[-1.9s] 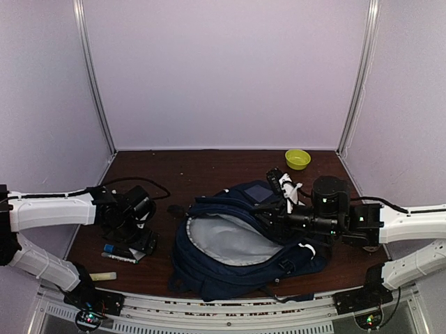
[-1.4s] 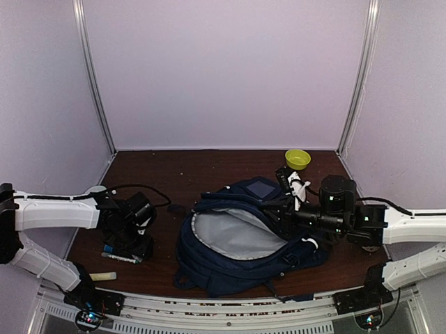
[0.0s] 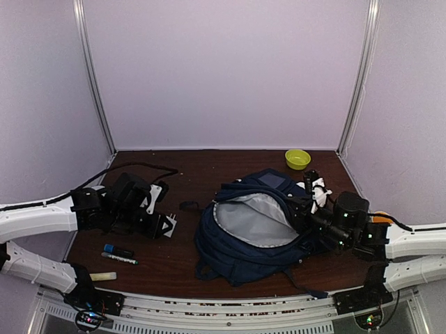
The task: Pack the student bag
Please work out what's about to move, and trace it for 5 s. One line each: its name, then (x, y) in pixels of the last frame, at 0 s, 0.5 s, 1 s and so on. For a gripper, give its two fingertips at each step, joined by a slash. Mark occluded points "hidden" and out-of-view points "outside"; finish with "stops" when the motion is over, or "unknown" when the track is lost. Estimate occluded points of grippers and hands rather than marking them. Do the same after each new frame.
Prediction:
navy blue backpack: (261, 227) (256, 222) stops
white charger block: (167, 225) (195, 218) (219, 217) (228, 216) (251, 218) (257, 217) stops
black marker with blue cap: (118, 251) (118, 251) (118, 251) (118, 251) (118, 251) (118, 251) (118, 251) (118, 251) (118, 251) (122, 248) (126, 244)
left gripper: (165, 233)/(172, 225) (194, 225)/(201, 218) (218, 223)/(224, 216) (226, 222)/(233, 215) (220, 217)/(233, 207) (193, 214)/(199, 196) (170, 212)/(172, 197) (115, 245)/(137, 226) (106, 258)/(126, 239) (113, 254)/(128, 240) (120, 249)/(131, 238)
right gripper: (287, 200)/(288, 207) (262, 198)/(264, 205) (260, 199)/(261, 206) (265, 198)/(266, 205) (276, 199)/(278, 206) stops

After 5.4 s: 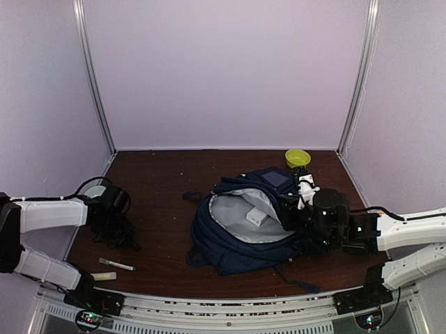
black marker with blue cap: (129, 241) (138, 238) (143, 237) (148, 235) (162, 221) (196, 205) (228, 211) (235, 217) (237, 222) (240, 225) (240, 225)
left gripper: (126, 246)/(134, 237) (134, 242)/(142, 235) (138, 240)/(149, 235) (142, 237)/(155, 235) (159, 227)/(167, 218) (193, 214)/(198, 204) (226, 220)/(233, 211) (217, 219)/(222, 206) (201, 216)/(206, 199) (173, 221)/(174, 202) (137, 238)/(149, 219)

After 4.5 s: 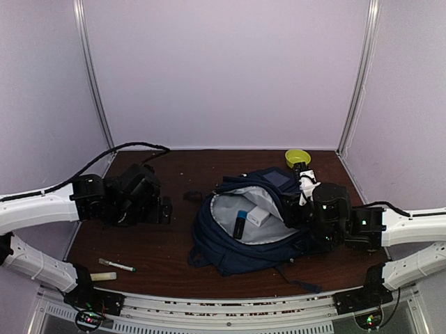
white pen with green tip: (117, 265) (117, 265) (117, 265) (117, 265) (117, 265) (121, 258) (133, 238) (162, 216) (205, 203) (239, 208) (246, 216)
left gripper: (169, 222)/(171, 203) (134, 239)/(147, 220) (99, 256)/(123, 237) (102, 263)/(120, 249) (109, 266)/(117, 259) (117, 258)/(122, 254) (130, 238)/(135, 235) (162, 216)/(164, 213) (207, 204)/(208, 200) (241, 209)/(243, 205) (248, 216)/(249, 212)
right gripper: (282, 196)/(283, 202) (283, 196)/(284, 203) (284, 197)/(285, 204) (284, 197)/(285, 204) (284, 197)/(285, 204) (285, 197)/(286, 204) (286, 198)/(287, 205) (287, 198)/(288, 205) (290, 199)/(291, 206) stops

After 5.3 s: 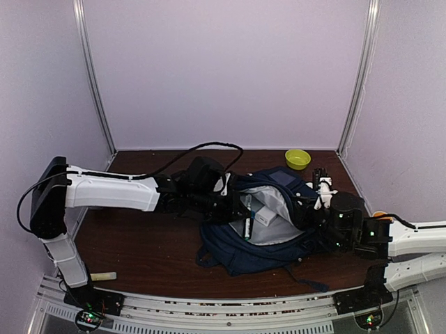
pale yellow highlighter: (101, 276) (101, 276) (101, 276) (101, 276) (101, 276) (101, 276) (101, 276) (106, 267) (111, 257) (133, 245) (143, 240)
left gripper: (249, 216)/(250, 213) (243, 215)/(253, 207) (227, 211)/(230, 198) (166, 227)/(185, 209) (113, 243)/(145, 220) (102, 258)/(128, 238) (91, 273)/(111, 257) (99, 267)/(114, 255) (108, 260)/(119, 253) (130, 250)/(141, 245) (137, 239)/(150, 236)

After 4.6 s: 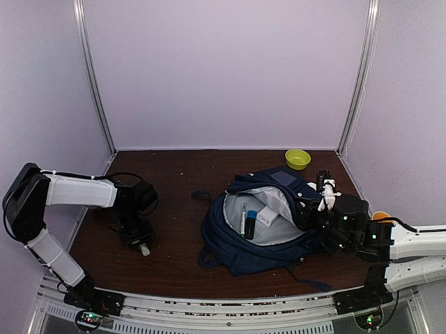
pale yellow highlighter: (141, 242) (144, 239) (145, 239) (147, 239) (155, 229) (191, 220) (230, 220) (251, 226) (254, 224) (252, 225) (250, 226)
left gripper: (137, 247)/(148, 243) (138, 235)/(151, 234) (137, 236)/(153, 234) (141, 239)/(153, 238) (151, 231)/(160, 230) (187, 226)/(194, 221) (226, 228)/(232, 220) (250, 234)/(255, 226) (253, 232)/(260, 224) (246, 230)/(254, 216) (220, 218)/(227, 198)

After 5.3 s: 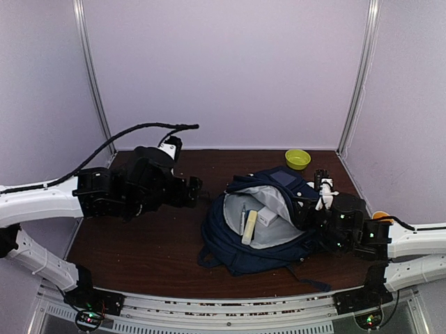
pale yellow highlighter: (249, 228) (249, 228) (249, 228) (249, 228) (249, 228) (249, 228) (249, 228) (249, 228) hidden (243, 215) (247, 218)
left gripper: (193, 207)/(200, 184) (185, 210)/(200, 192) (189, 208)/(205, 195) (202, 204)/(214, 196) (206, 204)/(214, 199) (219, 223)/(227, 219) (234, 243)/(242, 240) (243, 250)/(252, 246) (241, 227)/(254, 216) (218, 211)/(232, 203) (206, 210)/(218, 204)

